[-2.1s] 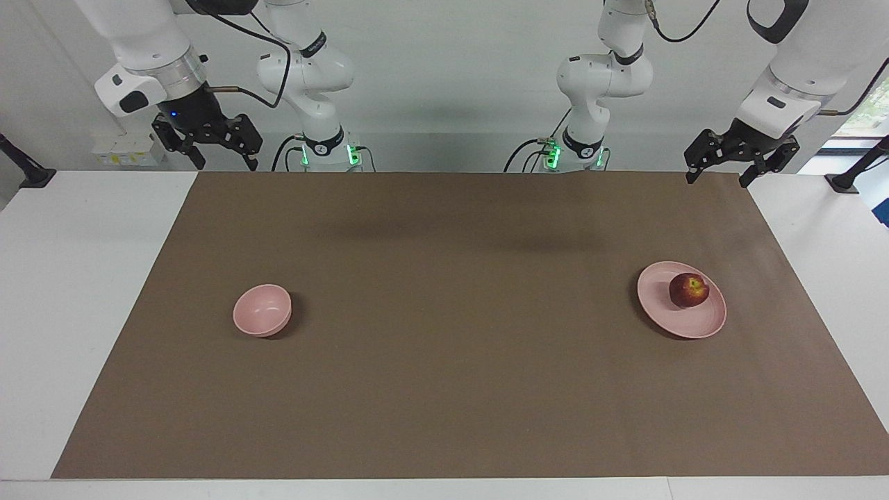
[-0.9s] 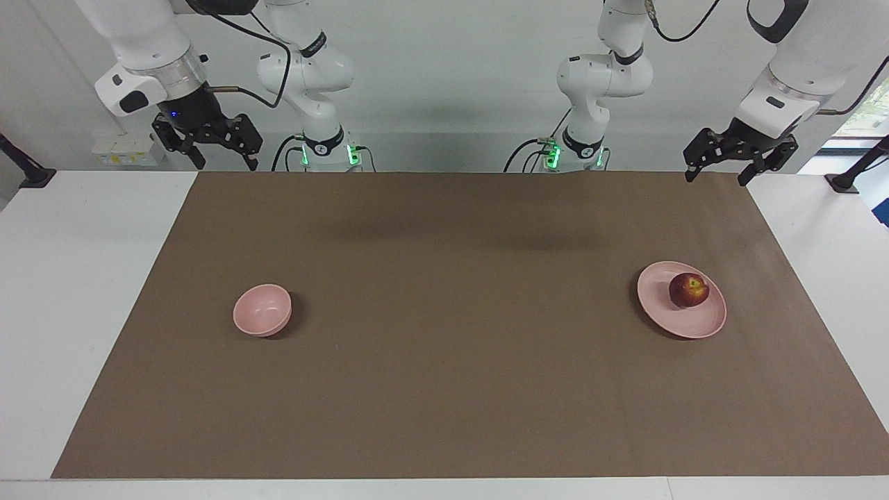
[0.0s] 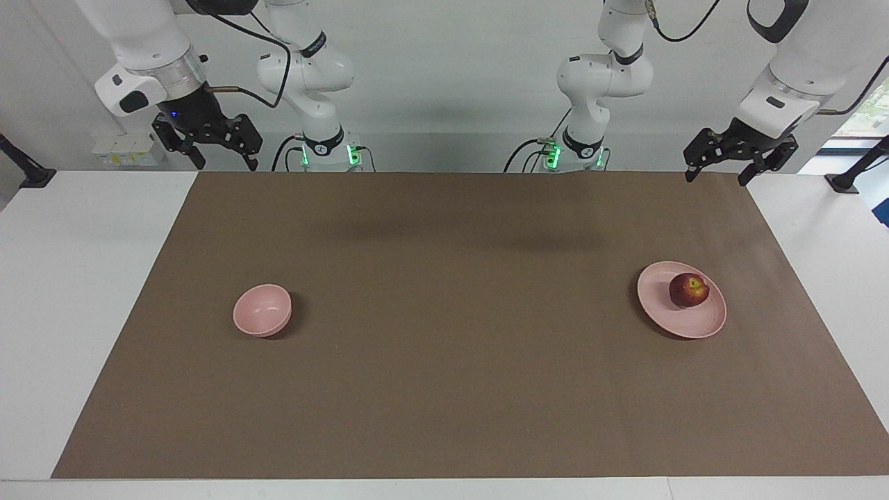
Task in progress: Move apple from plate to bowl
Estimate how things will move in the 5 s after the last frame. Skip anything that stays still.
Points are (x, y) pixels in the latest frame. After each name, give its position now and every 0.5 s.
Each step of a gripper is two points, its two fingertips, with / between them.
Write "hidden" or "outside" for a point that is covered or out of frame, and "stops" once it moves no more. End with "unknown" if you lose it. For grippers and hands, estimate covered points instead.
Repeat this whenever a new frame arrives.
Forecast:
red apple: (689, 290) (689, 290) (689, 290) (689, 290) (689, 290) (689, 290) (688, 290) (691, 287) (696, 281) (665, 253) (629, 244)
robot's left gripper: (691, 178)/(741, 181) (692, 180)/(741, 182) (684, 184)/(731, 187) (677, 222)/(721, 223) (689, 244)/(730, 243) (678, 287)/(717, 285) (665, 297)/(702, 296) (668, 294)/(697, 292) (675, 285)/(707, 285) (640, 254)/(675, 258) (608, 245)/(641, 248)

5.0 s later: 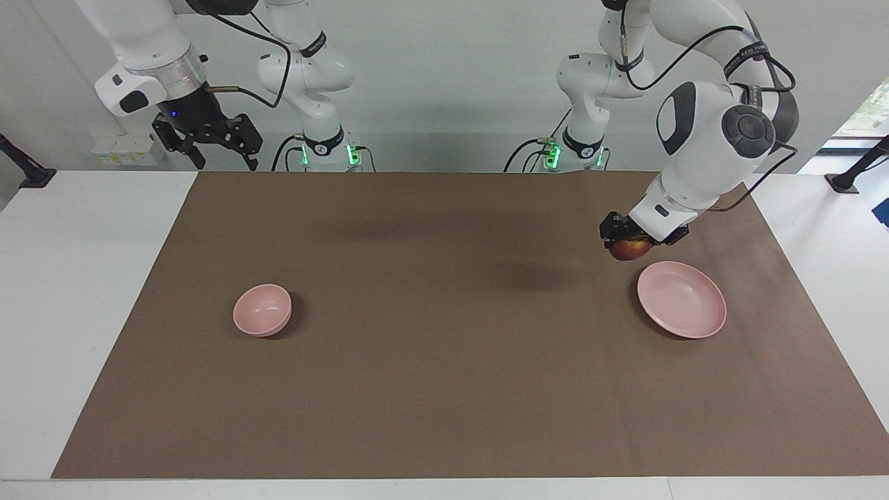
red apple: (629, 244) (621, 229) (564, 206) (496, 192) (432, 185) (403, 168) (376, 146) (368, 135) (362, 132) (361, 134) (343, 150)
robot's left gripper: (608, 245)/(641, 248) (600, 232)/(633, 234) (543, 210)/(569, 206) (484, 198)/(504, 186) (420, 195)/(432, 177) (391, 180)/(399, 157) (364, 158)/(373, 135) (350, 145)/(359, 122) stops
robot's right gripper: (203, 165)/(252, 167) (208, 168)/(257, 169) (240, 184)/(285, 178) (288, 183)/(326, 174) (330, 161)/(357, 146) (345, 147)/(368, 130) (350, 147)/(372, 131) (353, 146)/(376, 130) (354, 144)/(377, 129) (356, 144)/(377, 130) (338, 156)/(364, 144)

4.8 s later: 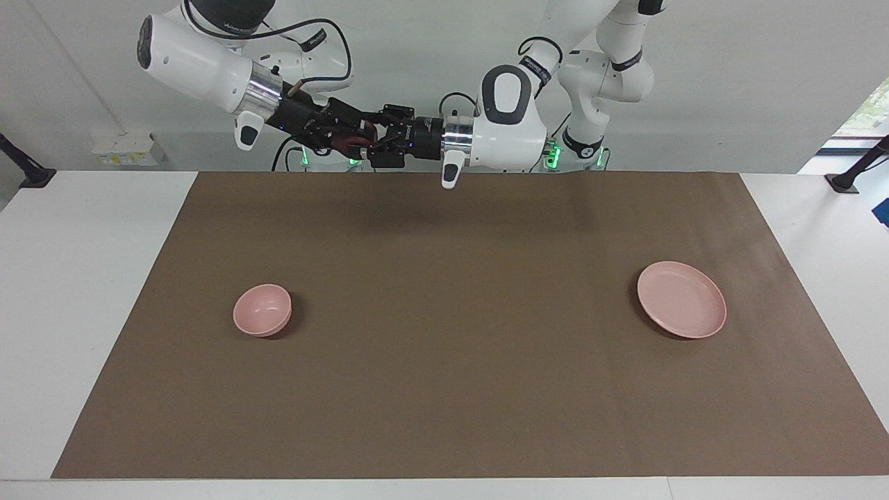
red apple: (358, 140) (322, 164) (293, 204) (266, 254) (255, 286) (255, 295) (258, 301) (260, 305) stops
robot's left gripper: (348, 146)/(358, 117) (362, 161)/(371, 132) (418, 205)/(429, 180) (483, 236)/(502, 221) (532, 244)/(563, 238) (616, 237)/(656, 241) (661, 217)/(709, 222) (682, 200)/(731, 203) (684, 176)/(731, 179) (677, 167)/(723, 170) (680, 175)/(725, 174)
robot's right gripper: (349, 150)/(372, 137) (313, 170)/(342, 162) (278, 206)/(313, 200) (248, 265)/(287, 259) (233, 296)/(272, 289) (236, 301)/(274, 294) (240, 308)/(278, 301) (241, 310)/(278, 303) (241, 311)/(278, 304) (238, 310)/(280, 303) (231, 310)/(275, 302)

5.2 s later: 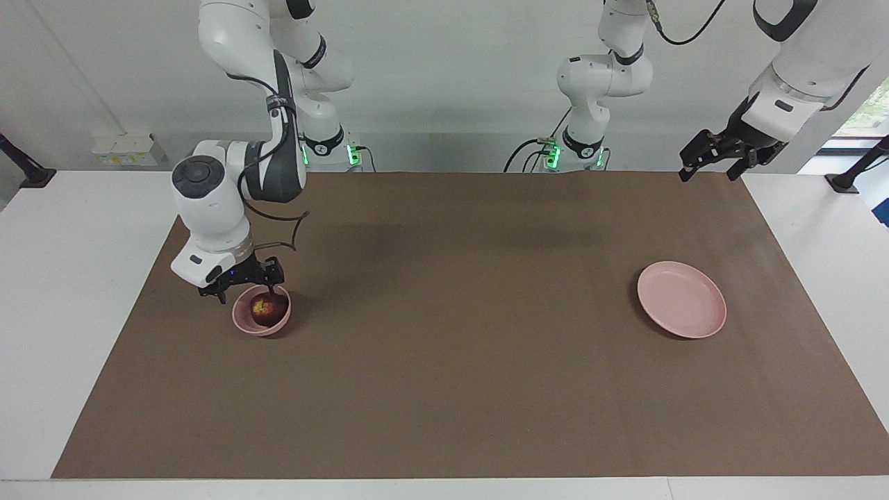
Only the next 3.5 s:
robot's right gripper: (224, 298)/(269, 291) (217, 253)/(265, 250) (206, 201)/(256, 199) (193, 155)/(245, 153) stops

